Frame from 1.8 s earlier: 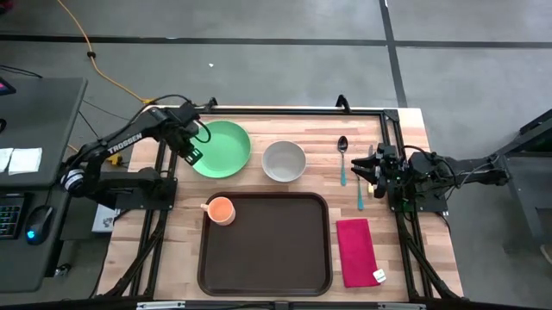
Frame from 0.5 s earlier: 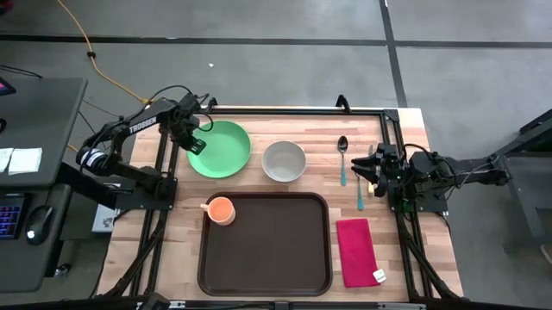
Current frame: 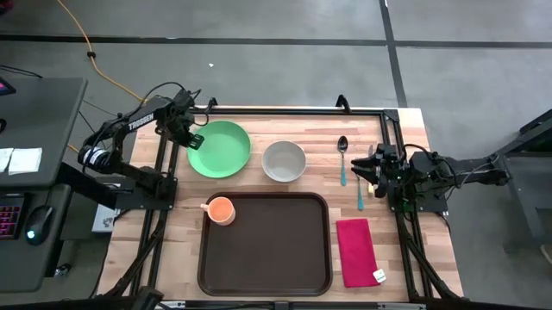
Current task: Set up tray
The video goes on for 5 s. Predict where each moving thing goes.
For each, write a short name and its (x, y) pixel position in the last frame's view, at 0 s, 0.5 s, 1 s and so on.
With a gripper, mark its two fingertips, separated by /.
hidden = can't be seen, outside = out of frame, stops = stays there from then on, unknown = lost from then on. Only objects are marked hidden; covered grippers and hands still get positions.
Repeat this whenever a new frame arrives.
green plate: (220, 149) (220, 149) (220, 149) (219, 150) (216, 157) (219, 159) (220, 156) (222, 154) (223, 150) (221, 144) (219, 138)
robot's left gripper: (184, 146)/(188, 147) (186, 145)/(190, 146) (187, 146)/(191, 148) (189, 146)/(193, 148) (191, 150)/(193, 150) (193, 145)/(193, 145) (195, 143)/(195, 143) (196, 142)/(196, 142) (198, 137)/(198, 137) (196, 129)/(196, 129) (192, 121)/(192, 121)

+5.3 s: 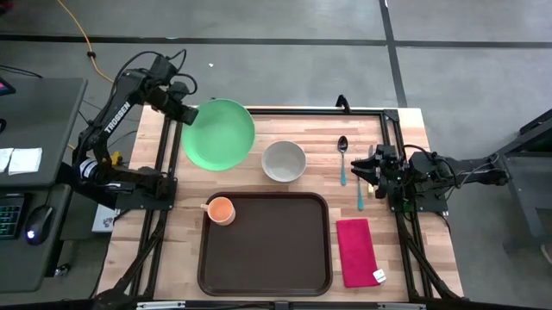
green plate: (218, 134) (226, 144) (234, 153) (241, 163) (250, 178) (258, 193) (265, 213) (270, 234) (269, 243) (266, 245) (263, 248)
robot's left gripper: (190, 121)/(190, 121) (191, 126)/(191, 126) (200, 134)/(200, 134) (215, 142)/(215, 142) (223, 156)/(223, 156) (228, 170)/(229, 170) (240, 191)/(240, 191) (242, 207)/(242, 207) (242, 218)/(242, 218) (244, 222)/(244, 222) (240, 220)/(240, 220)

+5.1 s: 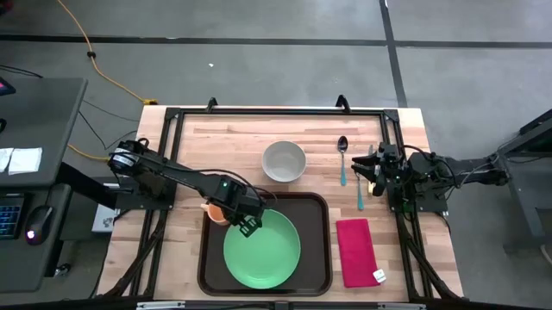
robot's left gripper: (239, 220)/(239, 220) (238, 220)/(238, 220) (239, 221)/(239, 221) (239, 221)/(239, 222) (239, 220)/(240, 221) (238, 220)/(240, 222) (238, 220)/(240, 222) (245, 220)/(247, 222) (270, 203)/(271, 206) (275, 184)/(277, 186) (275, 171)/(277, 173)

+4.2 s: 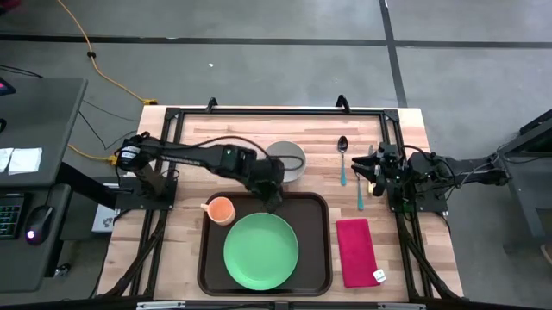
robot's left gripper: (273, 192)/(275, 195) (275, 179)/(277, 182) (274, 164)/(276, 166) (272, 150)/(274, 152) (271, 147)/(273, 149) (270, 144)/(274, 150) (272, 141)/(277, 150) (263, 147)/(270, 154) (260, 146)/(268, 152) (258, 150)/(266, 156) (262, 152)/(270, 158)

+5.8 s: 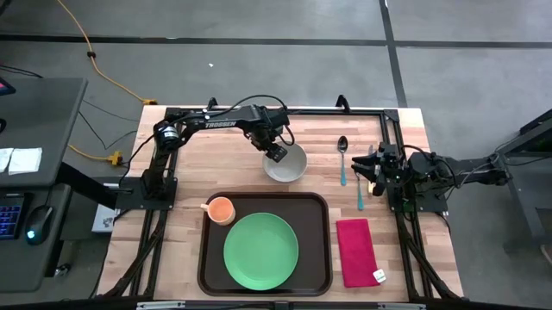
grey bowl: (285, 161) (285, 162) (285, 167) (285, 167) (287, 163) (286, 161) (283, 173) (280, 185) (277, 197) (275, 208) (269, 223)
robot's left gripper: (265, 151)/(273, 157) (266, 152)/(272, 157) (268, 154)/(269, 155) (269, 154)/(269, 154) (273, 150)/(273, 150) (271, 143)/(271, 143) (271, 143)/(271, 143) (269, 157)/(269, 157) (267, 176)/(267, 176) (267, 185)/(267, 185) (263, 197)/(263, 197)
robot's right gripper: (350, 165)/(351, 160) (350, 165)/(351, 160) (350, 166)/(351, 160) (350, 166)/(351, 161) (350, 167)/(351, 162) (350, 168)/(351, 162) (350, 168)/(351, 162) (350, 174)/(350, 168) stops

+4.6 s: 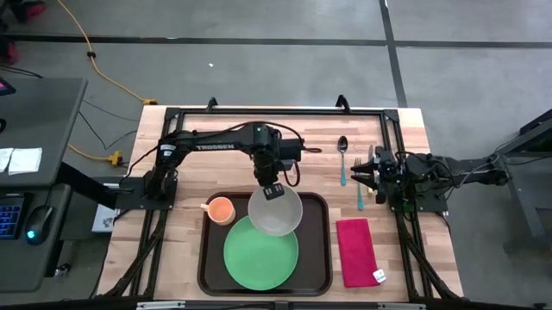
grey bowl: (275, 210) (267, 226) (260, 242) (259, 250) (259, 245) (262, 247) (260, 250) stops
robot's left gripper: (267, 186)/(267, 186) (262, 200)/(262, 200) (258, 215)/(258, 215) (258, 221)/(258, 221) (260, 217)/(260, 217) (263, 219)/(263, 219) (261, 223)/(261, 223) stops

